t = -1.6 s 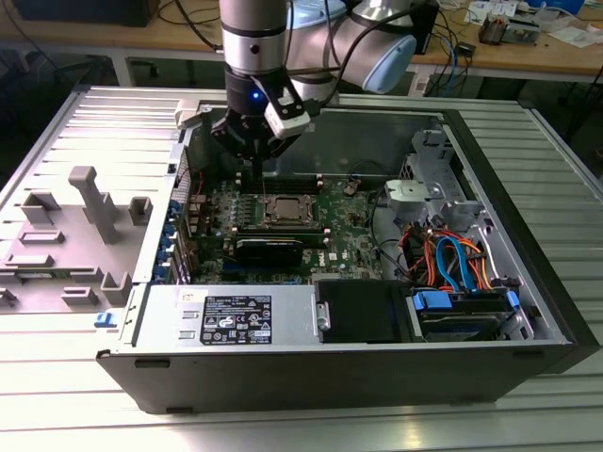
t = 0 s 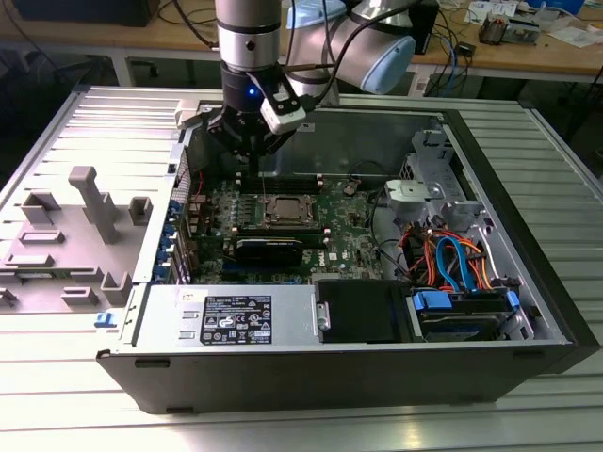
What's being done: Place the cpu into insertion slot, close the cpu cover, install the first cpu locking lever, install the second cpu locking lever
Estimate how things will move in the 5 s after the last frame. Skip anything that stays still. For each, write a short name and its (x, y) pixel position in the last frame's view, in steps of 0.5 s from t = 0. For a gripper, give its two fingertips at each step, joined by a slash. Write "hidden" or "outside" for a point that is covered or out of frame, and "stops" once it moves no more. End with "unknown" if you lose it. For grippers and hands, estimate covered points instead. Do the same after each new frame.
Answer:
metal cpu locking lever: (263, 183) (264, 182) (265, 182) (266, 182) (270, 183) (275, 183) (279, 184) stops
gripper: (255, 173)/(254, 173) (257, 172)/(256, 172) (260, 170)/(260, 170) (263, 171)/(262, 171) (264, 172)/(264, 172) (267, 174)/(266, 174) (269, 176)/(268, 176) (271, 179)/(271, 179) stops

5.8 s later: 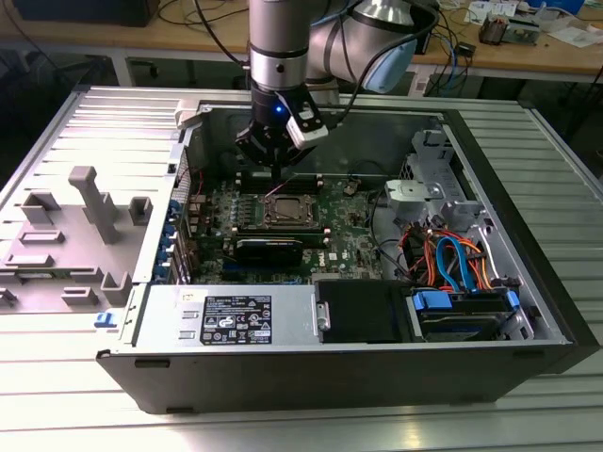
gripper: (276, 182)/(276, 182) (277, 183)/(276, 183) (277, 183)/(277, 183) (279, 184)/(278, 184) (281, 185)/(280, 185) (283, 186)/(282, 186) (285, 186)/(284, 186) (285, 186)/(285, 186) (287, 186)/(287, 186) (290, 186)/(290, 186) (293, 186)/(293, 186)

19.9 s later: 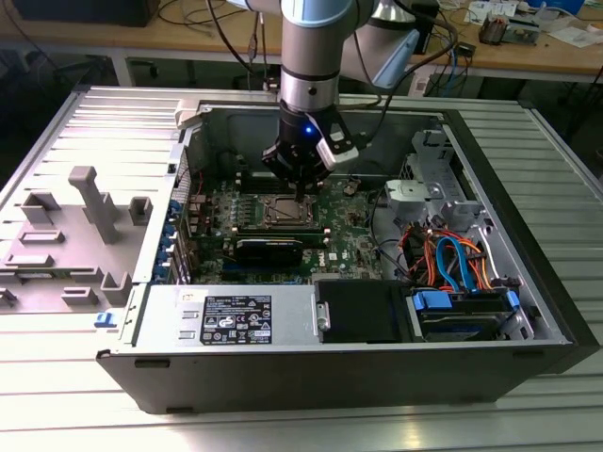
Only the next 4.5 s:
gripper: (300, 197)/(300, 197) (300, 200)/(300, 200) (301, 200)/(300, 200) (301, 196)/(300, 196) (301, 196)/(301, 196) (302, 202)/(301, 202) (302, 201)/(302, 201) (303, 205)/(302, 205) (303, 210)/(302, 210) (300, 211)/(300, 211)

